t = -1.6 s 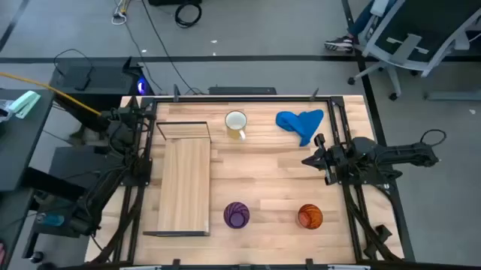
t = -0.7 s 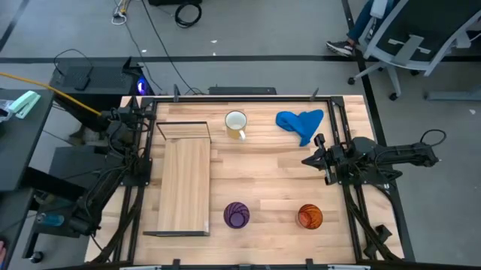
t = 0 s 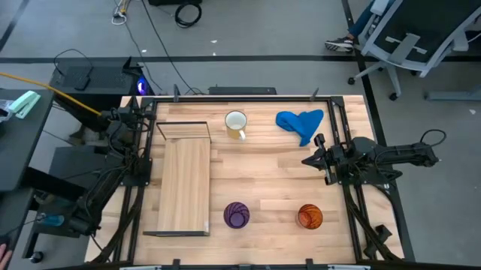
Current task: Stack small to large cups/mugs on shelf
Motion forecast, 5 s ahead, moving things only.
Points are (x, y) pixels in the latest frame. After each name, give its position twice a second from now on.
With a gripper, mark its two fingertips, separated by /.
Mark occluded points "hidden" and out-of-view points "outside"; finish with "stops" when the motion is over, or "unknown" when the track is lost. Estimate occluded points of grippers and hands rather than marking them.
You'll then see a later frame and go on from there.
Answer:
robot's left gripper: (134, 97)/(135, 97) (134, 97)/(135, 97) (134, 97)/(135, 97) (134, 97)/(135, 97) (134, 97)/(135, 97) (134, 97)/(135, 97) (134, 97)/(135, 97) (134, 97)/(135, 97) (134, 97)/(135, 97) (154, 98)/(154, 98) (158, 113)/(158, 113)

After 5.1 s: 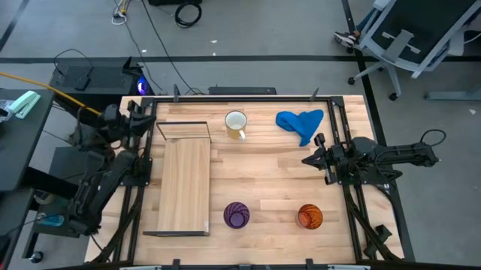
robot's left gripper: (157, 118)/(157, 118) (154, 128)/(154, 129) stops
robot's right gripper: (301, 161)/(301, 161) (320, 146)/(320, 146) (309, 137)/(309, 137) (314, 171)/(314, 171) (327, 199)/(327, 199) (328, 226)/(329, 226) (325, 221)/(325, 221) (321, 213)/(322, 212) (314, 208)/(317, 205) stops

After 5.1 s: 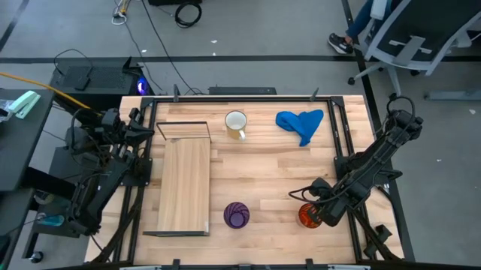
orange glass cup: (310, 216) (307, 211) (286, 183) (264, 155) (248, 157) (234, 167) (232, 166) (232, 169) stops
robot's right gripper: (317, 209)/(320, 206) (313, 203)/(313, 203) (293, 178)/(293, 178) (269, 142)/(269, 142) (241, 151)/(241, 151) (233, 158)/(233, 158) (231, 156)/(231, 156) (231, 160)/(231, 159) (230, 162)/(230, 160) (230, 161)/(230, 159) (233, 119)/(233, 117)

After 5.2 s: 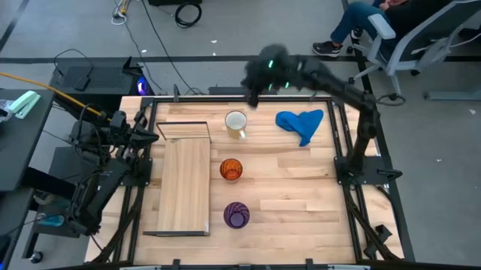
yellow and white mug: (236, 125) (236, 125) (236, 125) (236, 125) (236, 125) (236, 125) (238, 125) (241, 128) (250, 130) (262, 155) (265, 182)
robot's right gripper: (241, 84)/(242, 82) (238, 89)/(239, 88) (244, 107)/(245, 105) (242, 114)/(244, 110) (241, 115)/(244, 112) (243, 115)/(245, 111) (244, 121)/(246, 117) (243, 119)/(243, 119) (246, 120)/(246, 119) (267, 147)/(267, 147) (264, 174)/(264, 174)

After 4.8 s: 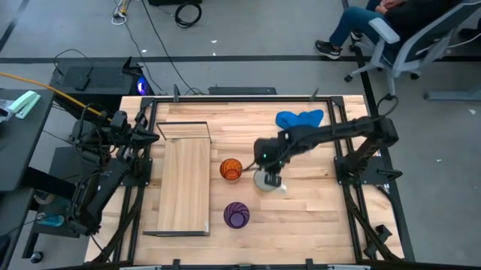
yellow and white mug: (267, 180) (262, 185) (260, 190) stops
robot's left gripper: (160, 136)/(160, 137) (160, 136)/(160, 137) (160, 136)/(160, 137) (160, 136)/(160, 138) (160, 136)/(159, 138) (155, 132)/(154, 134) (155, 133)/(154, 134) (160, 130)/(160, 132) (160, 111)/(160, 113) (166, 71)/(165, 73) (218, 115)/(217, 116)
robot's right gripper: (266, 170)/(266, 170) (260, 176)/(260, 175) (257, 181)/(257, 180) (256, 183)/(256, 179) (256, 180)/(256, 175) (281, 160)/(282, 154) (293, 167)/(294, 162) stops

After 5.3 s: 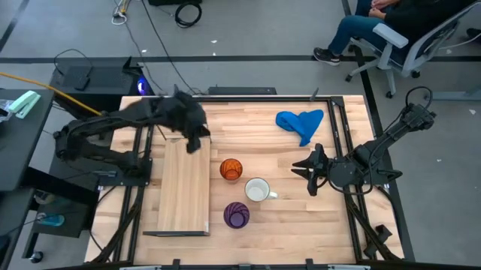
orange glass cup: (231, 170) (231, 170) (231, 170) (230, 169) (229, 169) (225, 169) (214, 163) (199, 151) (185, 146) (183, 144) (180, 142)
robot's left gripper: (211, 135)/(211, 136) (217, 155)/(218, 157) (226, 153)/(226, 159) (227, 156)/(228, 161) (227, 158)/(228, 164) (228, 161)/(228, 161) (222, 152)/(222, 152) (203, 136)/(203, 136) (180, 134)/(180, 134) stops

